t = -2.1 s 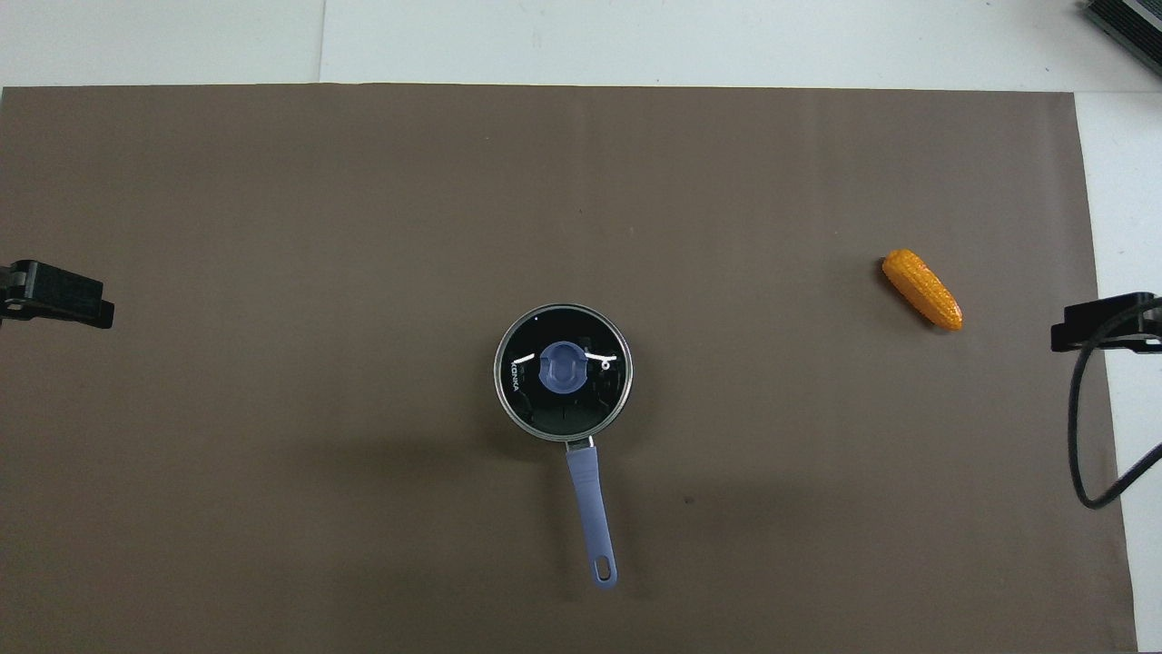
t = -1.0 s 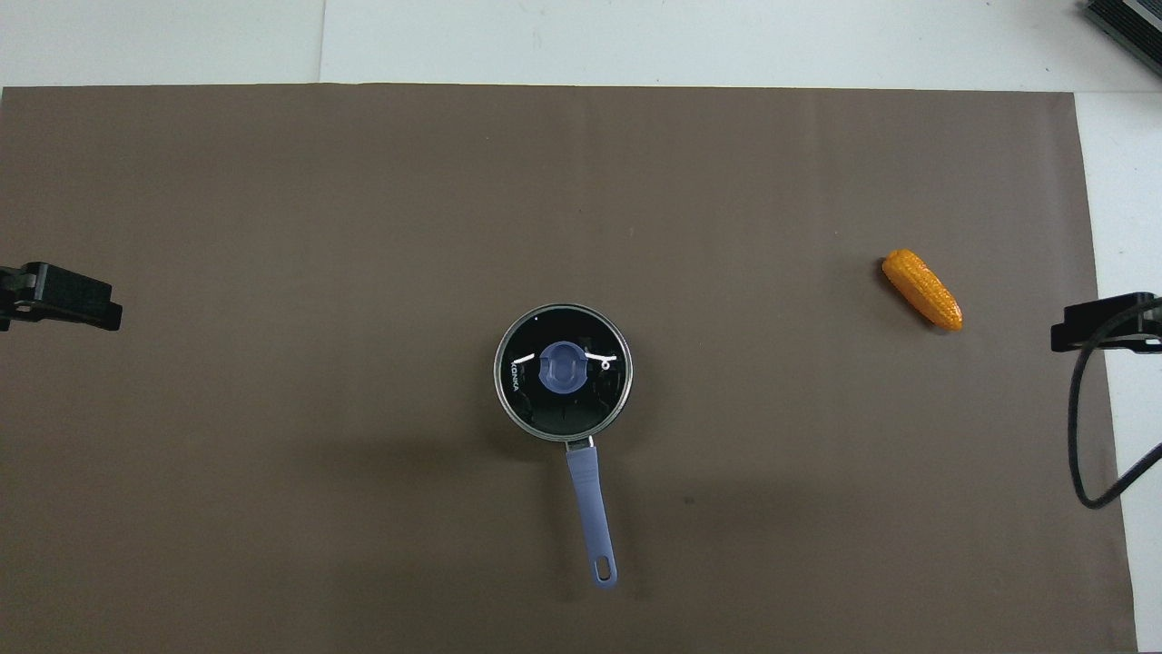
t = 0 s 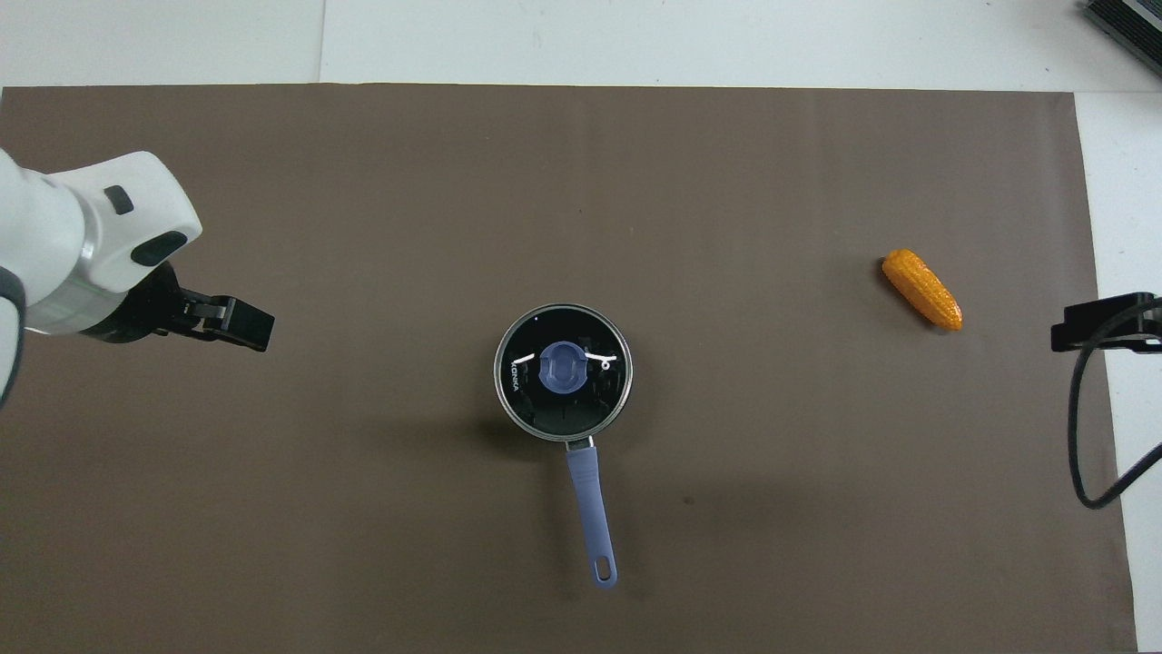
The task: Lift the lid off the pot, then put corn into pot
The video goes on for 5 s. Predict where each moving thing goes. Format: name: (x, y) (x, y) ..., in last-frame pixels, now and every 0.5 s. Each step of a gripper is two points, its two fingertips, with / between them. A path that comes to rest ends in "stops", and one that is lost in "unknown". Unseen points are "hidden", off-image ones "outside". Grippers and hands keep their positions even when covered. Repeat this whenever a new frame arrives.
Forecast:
glass lid with blue knob: (563, 372) (563, 372) (563, 372) (563, 372) (563, 372) (562, 371) (561, 369) (558, 352) (507, 325) (398, 310) (317, 306)
robot's left gripper: (256, 338)/(164, 324) (358, 350)/(278, 327) (494, 360)/(418, 343) (572, 369)/(499, 361) (600, 368)/(528, 366) (597, 369)/(526, 368) (581, 369)/(539, 369) (581, 351)/(539, 352) (537, 323)/(492, 325) (418, 307)/(373, 303) (307, 302)/(264, 293)
robot's right gripper: outside/(1061, 338) outside/(1061, 338) outside/(1061, 338) outside/(1061, 338) outside/(1061, 338) outside/(1061, 338) outside/(1061, 338) outside/(1056, 339) (1110, 287)/(1016, 293) (1007, 222)/(946, 258) (942, 239)/(901, 282)

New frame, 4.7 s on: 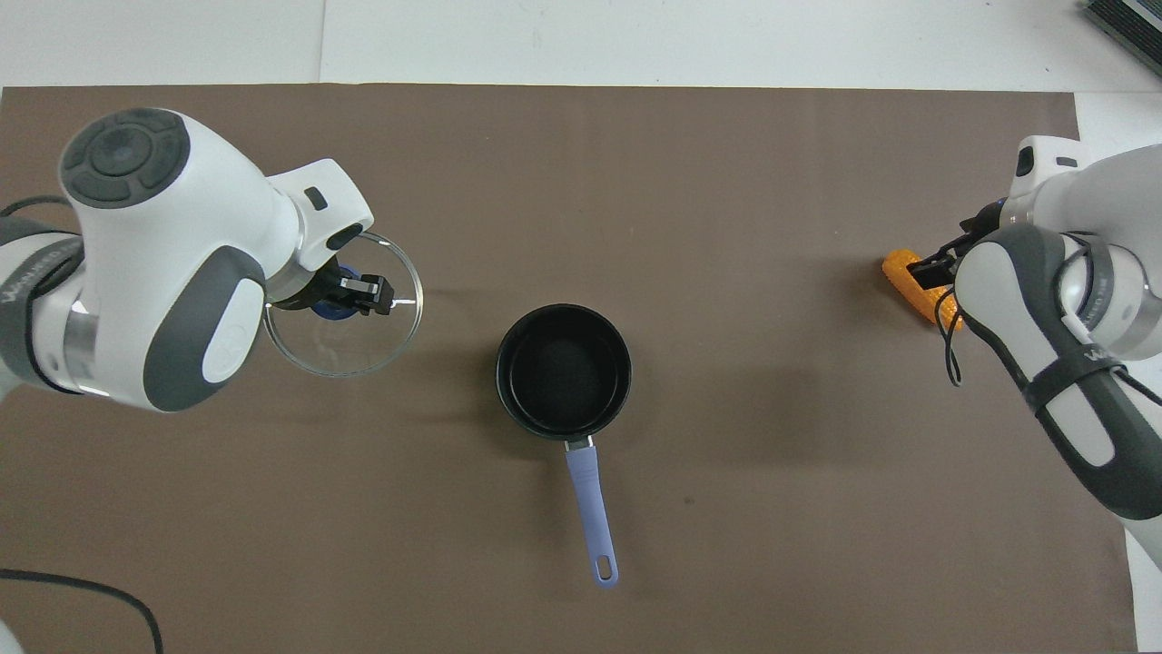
glass lid with blue knob: (343, 303) (292, 308) (250, 312) (235, 316) (209, 322) stops
yellow corn cob: (922, 291) (922, 291) (921, 289) (915, 265) (879, 253) (765, 295) (626, 343) hidden hidden (561, 367) (563, 373)
robot's left gripper: (363, 304)/(319, 297) (280, 308)/(239, 300) (264, 315)/(228, 308) (256, 313)/(221, 308) (216, 329)/(184, 325) (227, 301)/(168, 292) (202, 265)/(140, 255) (223, 233)/(155, 227) (225, 219)/(144, 219) (172, 246)/(80, 248) (144, 301)/(47, 307)
robot's right gripper: (964, 228)/(914, 268) (934, 258)/(897, 302) (939, 268)/(911, 302) (922, 257)/(905, 272) (895, 243)/(870, 250) (772, 293)/(743, 295) (640, 338)/(610, 341) (578, 349)/(551, 354) (574, 354)/(549, 359) (576, 363)/(551, 368) (579, 364)/(554, 371)

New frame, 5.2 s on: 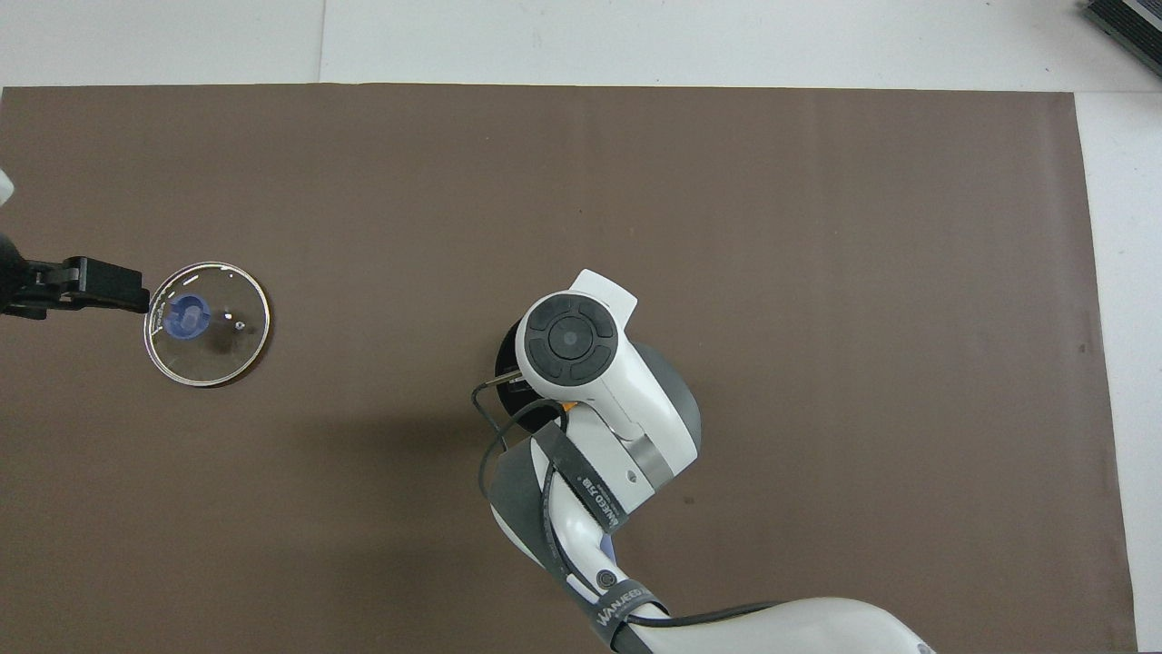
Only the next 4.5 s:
robot's right gripper: (581, 365)/(554, 372) (601, 357)/(536, 374) (680, 285)/(605, 296) (858, 230)/(775, 226) (1048, 242)/(948, 240) (1139, 302)/(1030, 298) (1154, 340)/(1042, 340) outside/(1104, 349) outside/(1095, 346) outside/(1068, 350)

